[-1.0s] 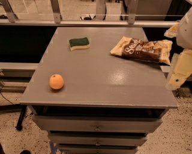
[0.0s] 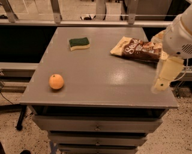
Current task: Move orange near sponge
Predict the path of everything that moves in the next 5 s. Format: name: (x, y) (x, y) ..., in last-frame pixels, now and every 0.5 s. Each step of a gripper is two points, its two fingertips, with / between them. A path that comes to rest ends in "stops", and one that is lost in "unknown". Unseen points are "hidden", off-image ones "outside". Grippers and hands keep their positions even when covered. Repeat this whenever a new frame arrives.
orange: (56, 82) (56, 82) (56, 82) (56, 82) (56, 82) (56, 82) (56, 82) (56, 82) (56, 82) (63, 73) (75, 59)
robot gripper: (155, 91)/(152, 40) (135, 97)/(134, 48) (133, 98)/(132, 49) (109, 95)/(111, 50) (75, 94)/(83, 54) (54, 92)/(66, 55) (44, 94)/(58, 58) (46, 95)/(58, 62) (49, 89)/(56, 70) (56, 79)/(61, 66) (69, 65)/(73, 52)

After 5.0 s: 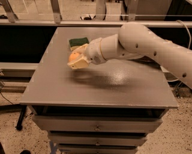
orange: (75, 59) (80, 55) (85, 51) (88, 47) (91, 43) (93, 41) (95, 41) (96, 41) (96, 40) hidden (97, 41)
robot gripper: (69, 65)/(73, 52) (74, 60)/(78, 48) (79, 56)/(83, 45) (82, 52)/(86, 41) (84, 48)/(89, 38) (86, 46)/(92, 35) (84, 48)/(95, 31) (82, 51)/(98, 27) (81, 52)/(98, 27) (77, 51)/(92, 26) (79, 51)/(95, 24)

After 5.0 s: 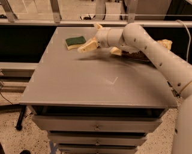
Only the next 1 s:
robot gripper: (79, 51)/(95, 24) (91, 54)/(111, 26) (106, 61)/(130, 32)

